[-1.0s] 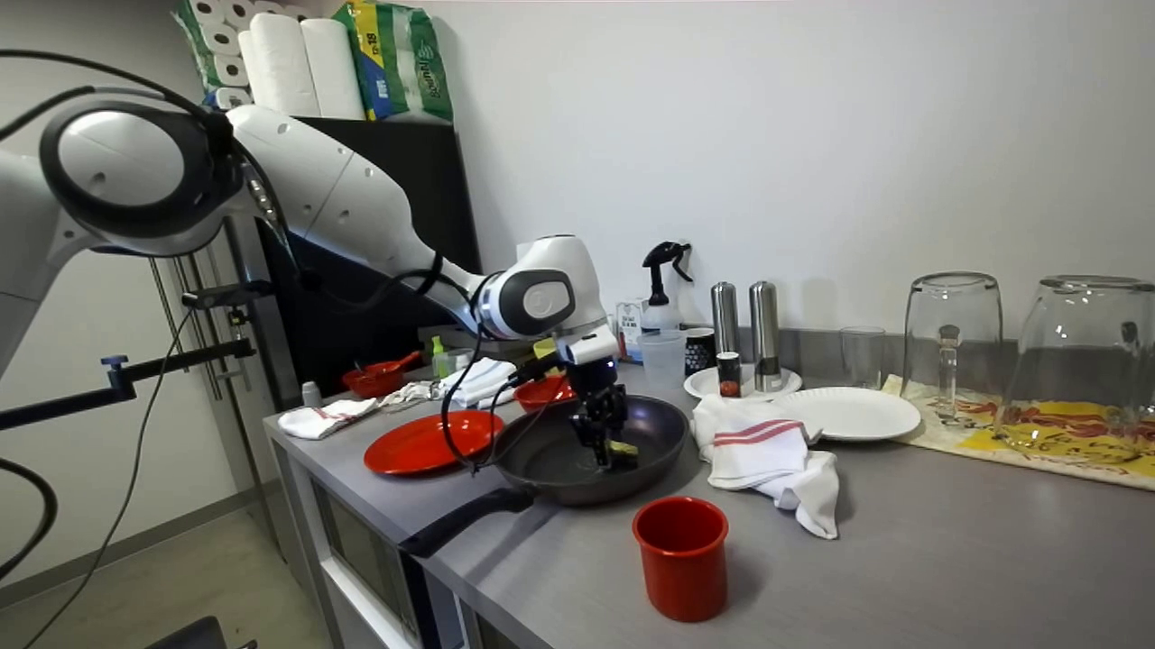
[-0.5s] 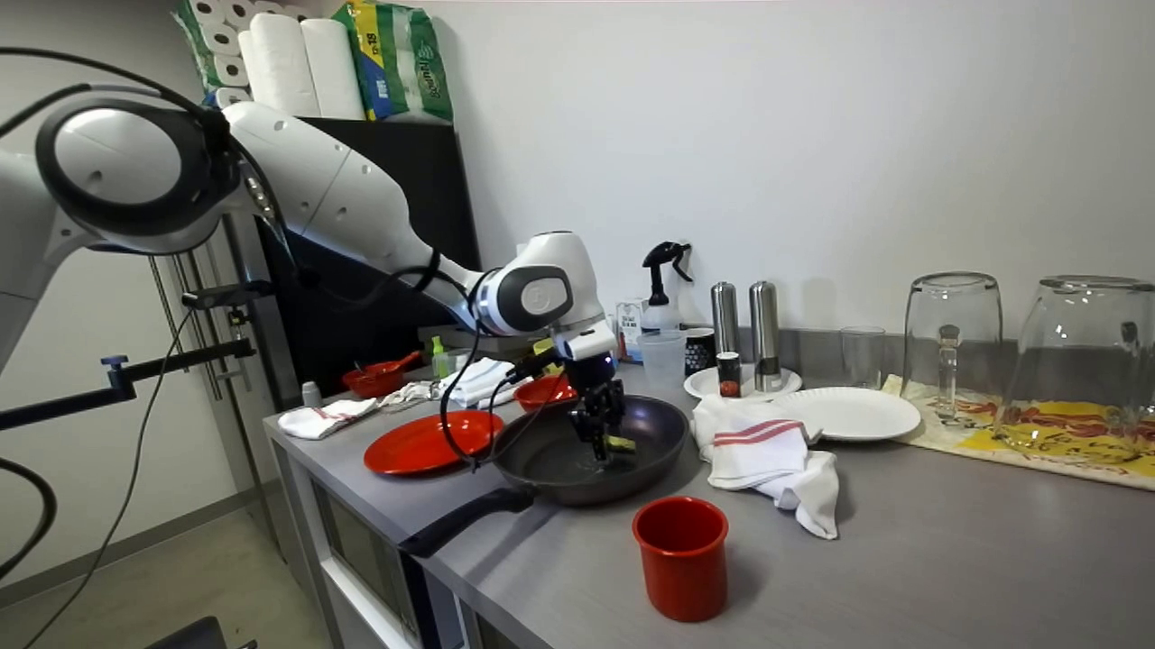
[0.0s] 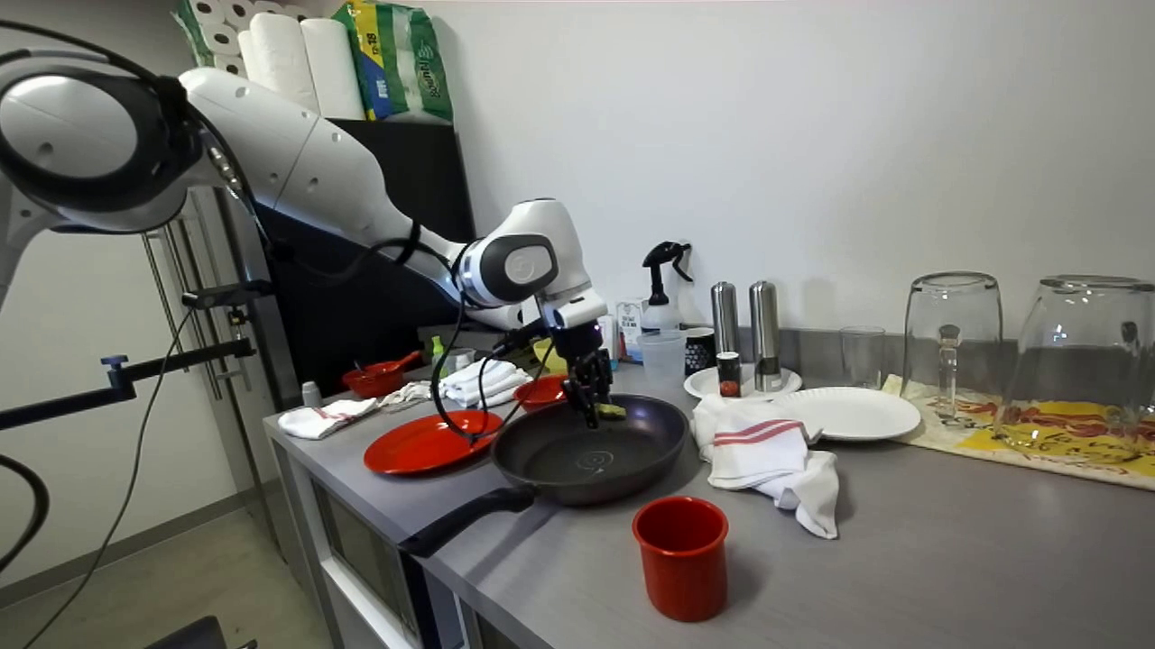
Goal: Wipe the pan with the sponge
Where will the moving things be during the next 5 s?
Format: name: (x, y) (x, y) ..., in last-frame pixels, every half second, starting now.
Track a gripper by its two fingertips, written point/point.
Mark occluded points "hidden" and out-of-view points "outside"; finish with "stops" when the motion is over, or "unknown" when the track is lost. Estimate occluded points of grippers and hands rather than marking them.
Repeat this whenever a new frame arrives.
yellow-green sponge: (605, 411) (560, 415) (518, 419) (486, 425) (451, 444) (433, 466) (436, 480) (451, 492) stops
gripper: (597, 430)/(608, 416) (549, 427)/(554, 415) (515, 438)/(517, 427) (484, 441)/(486, 430) (444, 463)/(448, 449) (422, 487)/(427, 471) (431, 500)/(436, 483) (447, 517)/(451, 499) (445, 518)/(451, 489) (448, 502)/(451, 474) (458, 470)/(460, 448)

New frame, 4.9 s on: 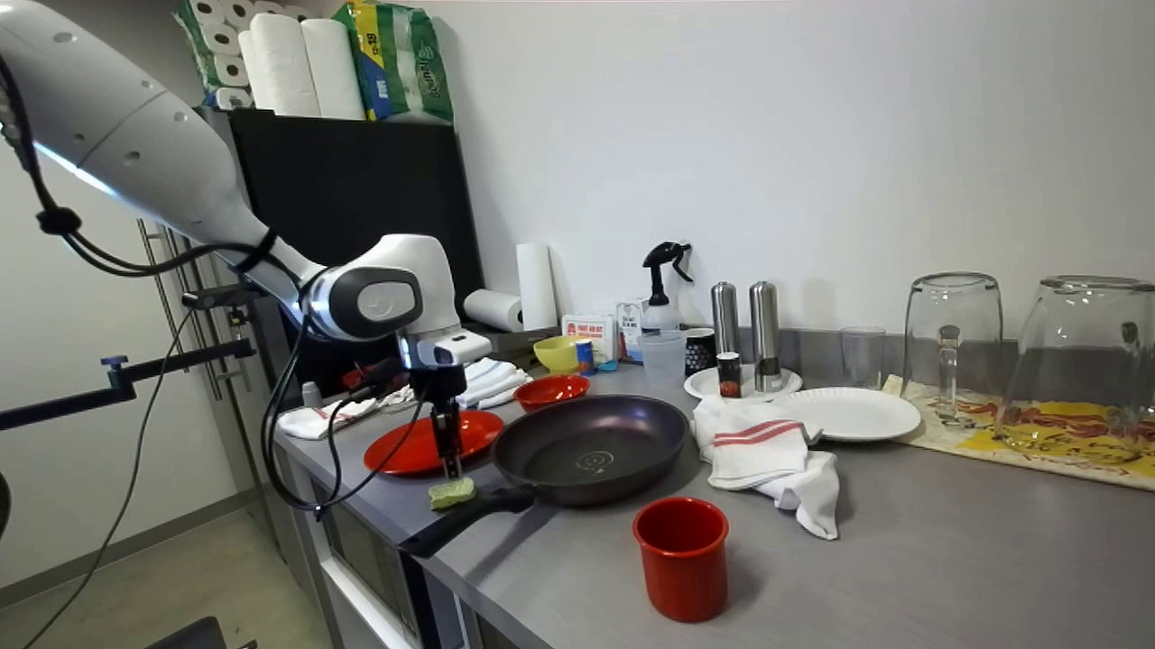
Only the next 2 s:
gripper: (457, 479)/(458, 455) (473, 447)/(477, 427) (474, 443)/(499, 417) (459, 442)/(494, 416) (444, 437)/(469, 418)

